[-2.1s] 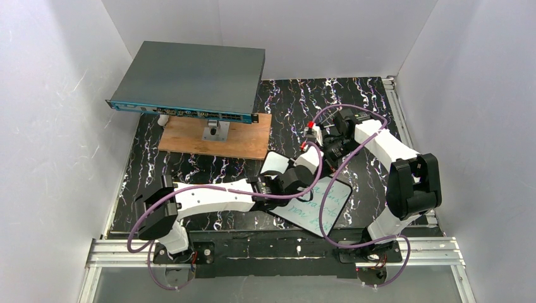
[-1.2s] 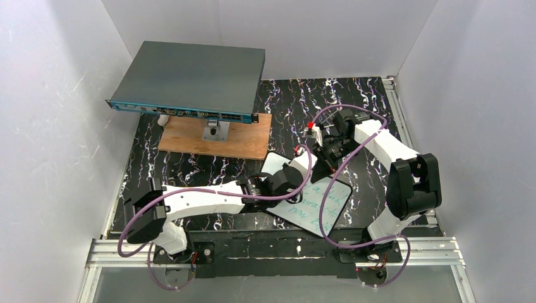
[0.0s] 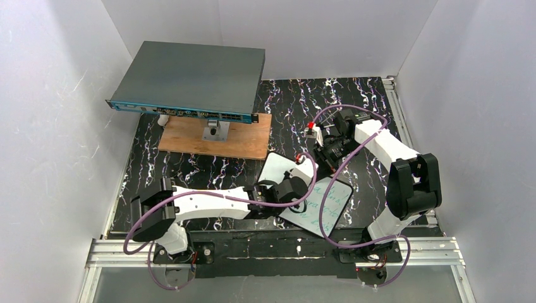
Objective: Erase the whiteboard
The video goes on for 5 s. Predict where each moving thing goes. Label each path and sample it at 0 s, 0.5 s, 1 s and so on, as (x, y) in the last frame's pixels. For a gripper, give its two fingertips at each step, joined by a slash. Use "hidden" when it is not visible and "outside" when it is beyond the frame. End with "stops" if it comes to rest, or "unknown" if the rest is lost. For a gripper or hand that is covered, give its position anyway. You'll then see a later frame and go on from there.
left gripper: (295, 193)/(303, 199) (300, 191)/(310, 195) (293, 185)/(303, 190) (293, 184)/(302, 189) (292, 181)/(302, 185) (295, 182)/(305, 186) (308, 179)/(318, 183) (291, 175)/(301, 178) (288, 176)/(298, 179) (290, 179)/(300, 182) (292, 181)/(302, 184)

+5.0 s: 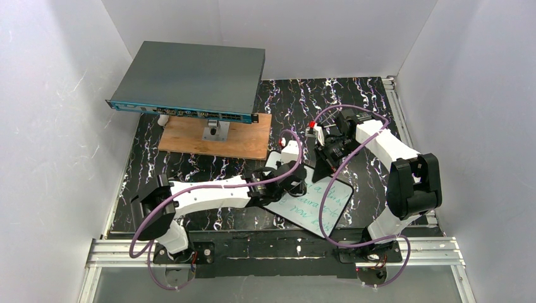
small whiteboard with green writing: (301, 194) (301, 195) (300, 193) (300, 193) (300, 193) (300, 193) (298, 192) (296, 191) (294, 190) (292, 187) (291, 186)
left gripper: (291, 181)/(301, 184) (302, 183)/(312, 187) (298, 179)/(308, 182) (299, 181)/(309, 183) (300, 183)/(310, 185) (301, 185)/(311, 187) (299, 184)/(309, 184) (297, 183)/(306, 181) (295, 182)/(303, 177) (292, 183)/(301, 176) (288, 180)/(297, 175)
right gripper: (313, 182)/(318, 177) (314, 182)/(319, 177) (313, 182)/(318, 176) (313, 182)/(318, 176) (313, 182)/(318, 176) (313, 182)/(318, 176) (311, 181)/(317, 175) (309, 179)/(314, 174) (307, 178)/(312, 173) stops

